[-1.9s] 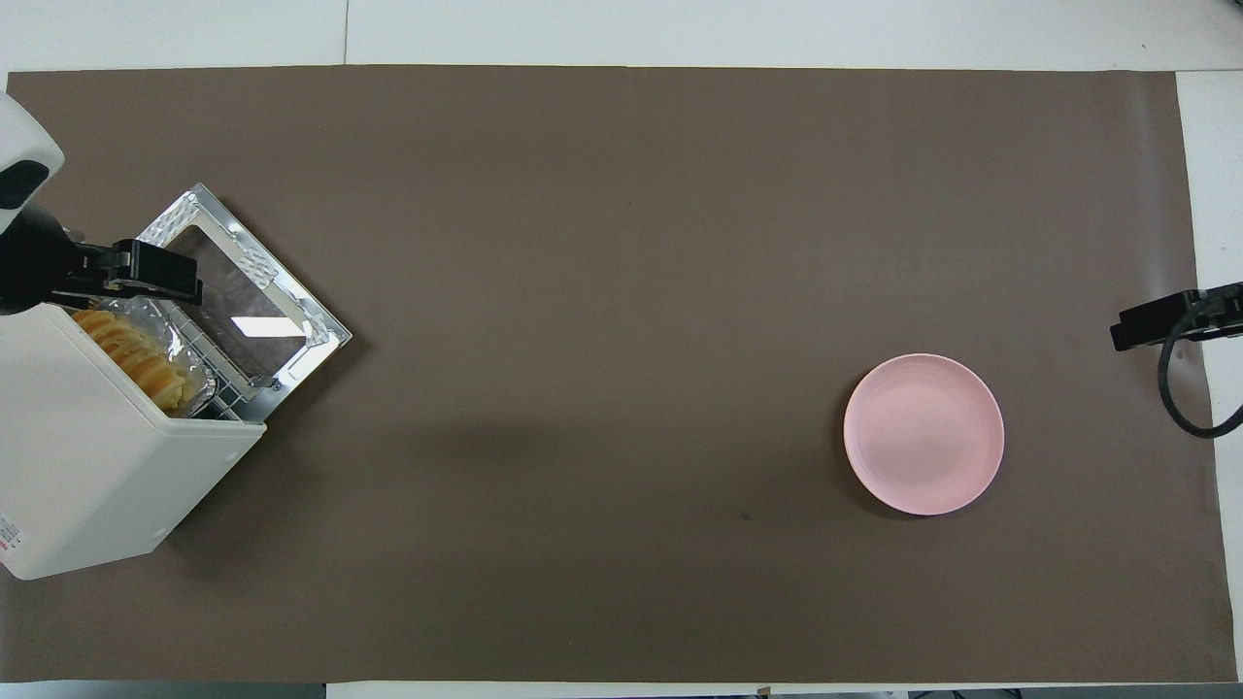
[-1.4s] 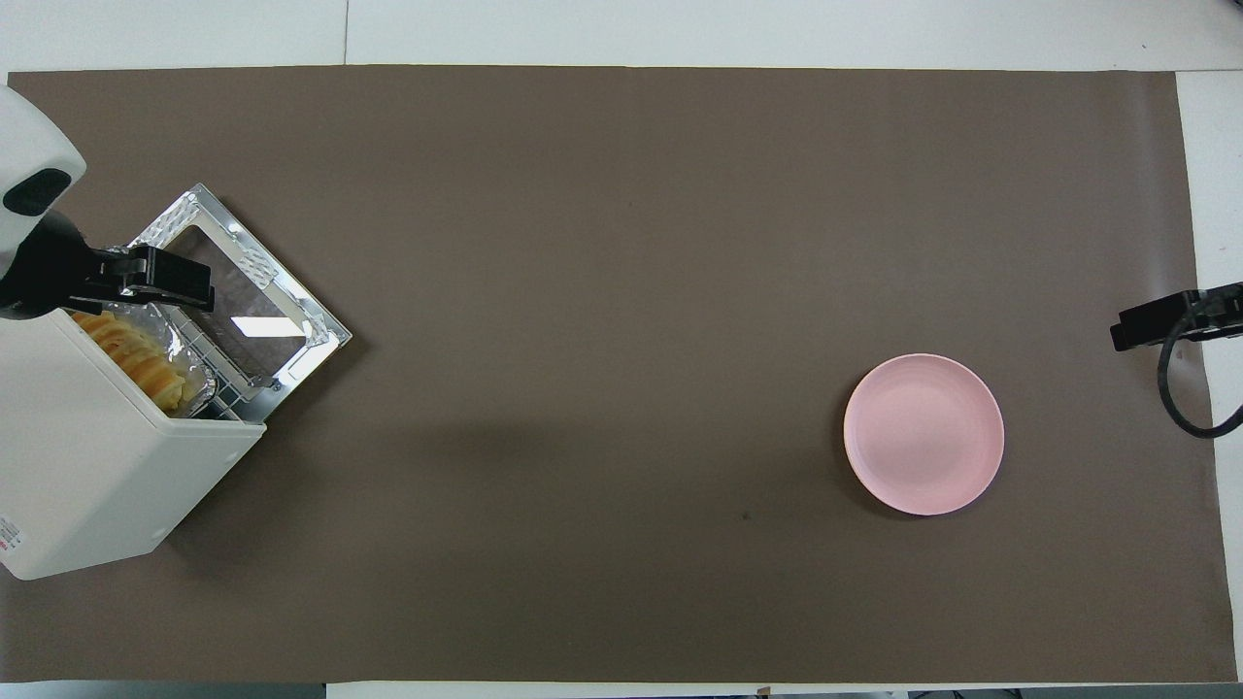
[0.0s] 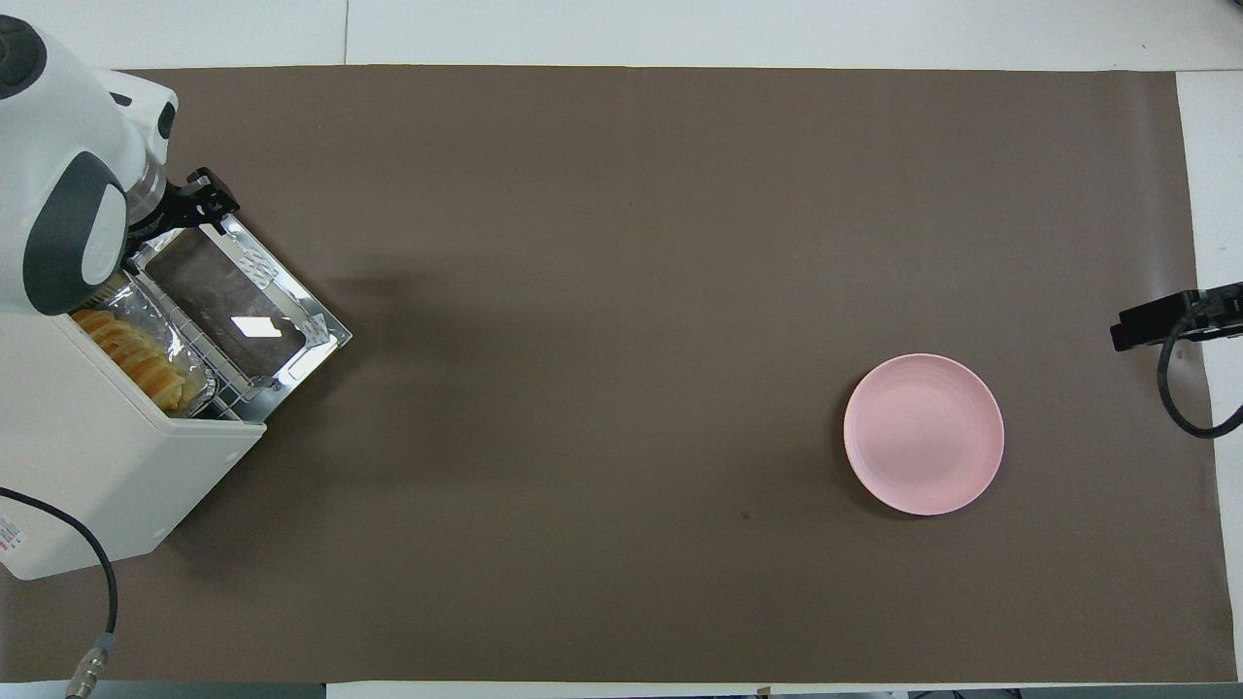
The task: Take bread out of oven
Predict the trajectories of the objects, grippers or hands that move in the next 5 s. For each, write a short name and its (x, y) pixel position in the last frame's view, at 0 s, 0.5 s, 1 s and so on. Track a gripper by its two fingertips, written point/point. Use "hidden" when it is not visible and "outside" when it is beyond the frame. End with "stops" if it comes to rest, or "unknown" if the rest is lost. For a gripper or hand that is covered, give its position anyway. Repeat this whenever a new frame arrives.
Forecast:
foil tray: (132, 344) (132, 344) (135, 343) (181, 335) (308, 290) (480, 296) (571, 319) (579, 332) stops
golden ridged bread: (130, 357) (130, 357) (133, 357) (178, 341) (309, 283) (473, 296) (563, 321) (571, 334) stops
robot's left gripper: (211, 225)/(130, 263) (202, 260)/(127, 299) (217, 276)/(159, 312) (214, 293)/(213, 293) (354, 220)/(353, 220) (549, 281)/(548, 281) (623, 317)/(622, 316) (629, 324)/(624, 323) (618, 267)/(544, 271) (330, 209)/(234, 227) (209, 282)/(93, 298)
robot's right gripper: (1226, 325)/(1122, 338) (1226, 325)/(1122, 338) (1224, 325)/(1121, 338) (1226, 331)/(1123, 343) (1226, 342)/(1123, 354) (1225, 342)/(1122, 354) (1225, 342)/(1123, 354) (1219, 340)/(1117, 353) (1191, 325)/(1088, 339) (968, 299)/(873, 306) (797, 307)/(714, 312)

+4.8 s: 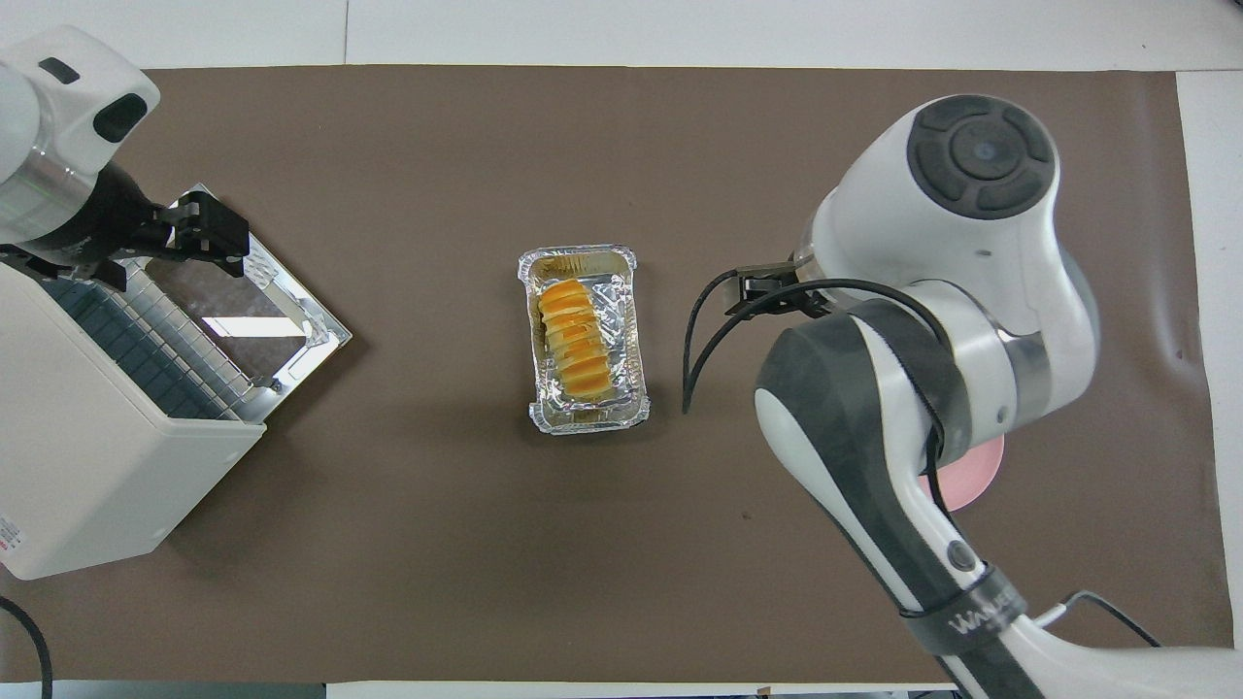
foil tray: (583, 338) (583, 338) (583, 338) (583, 338) (584, 339) (589, 335) (655, 285) (806, 215) (896, 212) (914, 215) (919, 216)
golden ridged bread: (575, 340) (575, 340) (575, 340) (575, 340) (577, 340) (581, 336) (646, 289) (793, 222) (879, 217) (893, 220) (895, 221)
robot's left gripper: (229, 266)/(119, 280) (188, 303)/(68, 319) (164, 333)/(44, 336) (164, 332)/(44, 331) (198, 354)/(87, 353) (179, 360)/(66, 362) stops
robot's right gripper: (833, 305)/(747, 309) (719, 321)/(643, 324) (695, 313)/(624, 314) (683, 326)/(615, 328) (667, 330)/(623, 333) (638, 335)/(637, 335) (673, 297)/(672, 297) (866, 210)/(865, 210) (961, 212)/(961, 212) (974, 217)/(942, 217) (997, 206)/(926, 217)

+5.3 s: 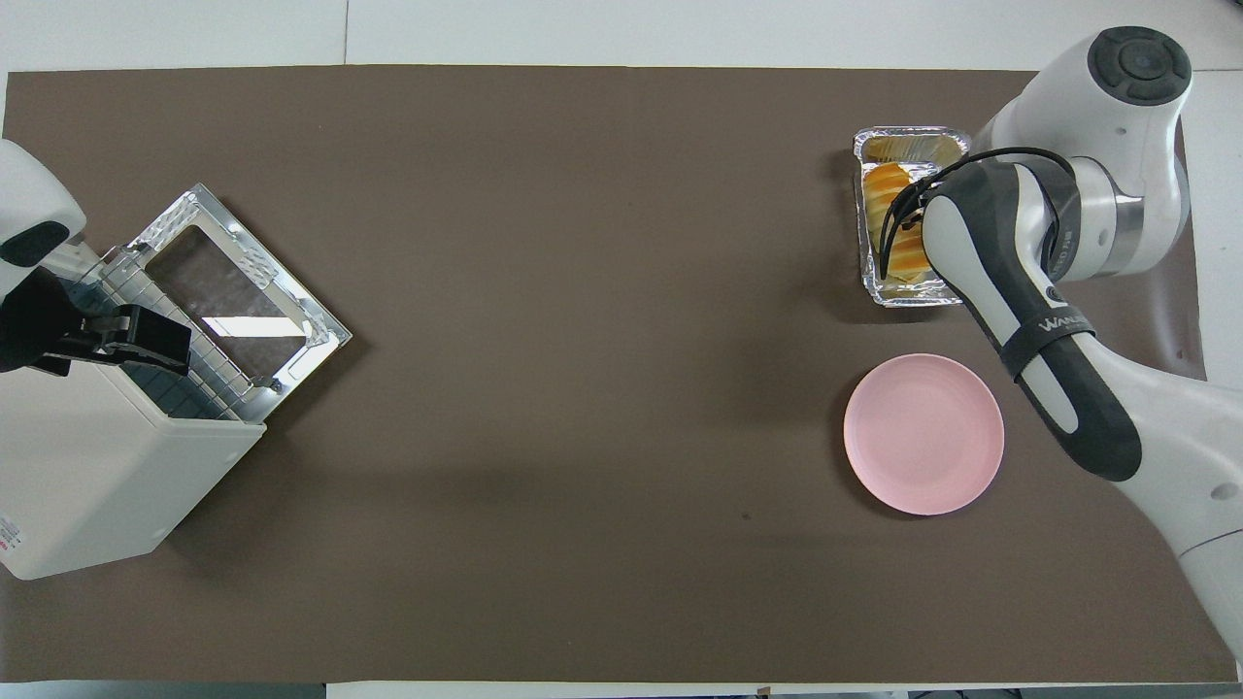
golden ridged bread: (895, 221) (895, 221) (897, 221) (901, 221) (913, 223) (946, 232) (949, 334) (949, 429) (931, 441) (922, 442) (908, 439)
robot's right gripper: (971, 211)/(900, 221) (951, 210)/(881, 220) (941, 212)/(877, 221) (913, 218)/(897, 220) (915, 221)/(909, 222) (948, 224)/(940, 225) (970, 326)/(962, 327) (953, 431)/(946, 431) (933, 444)/(926, 444) (942, 440)/(916, 440) (1005, 401)/(925, 401)

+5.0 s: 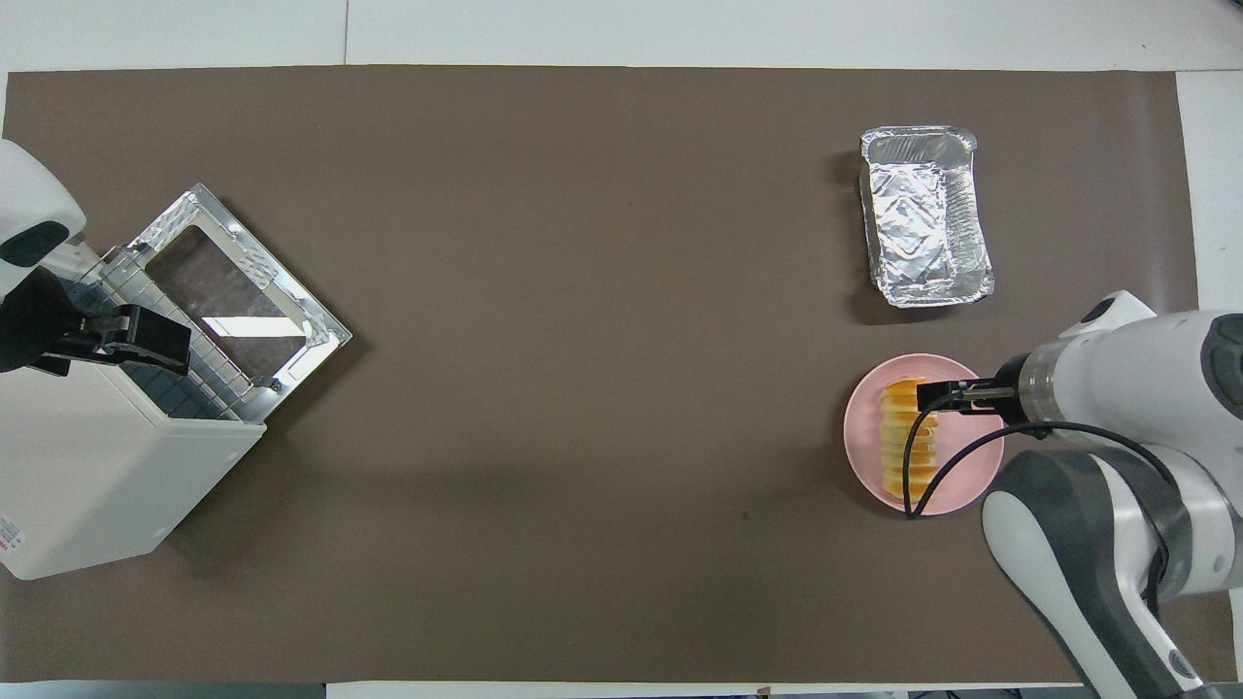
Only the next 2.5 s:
robot's right gripper: (1009, 398)/(929, 397) (1103, 370)/(1010, 380) (1236, 362)/(1127, 380) (1238, 333)/(1129, 349) stops

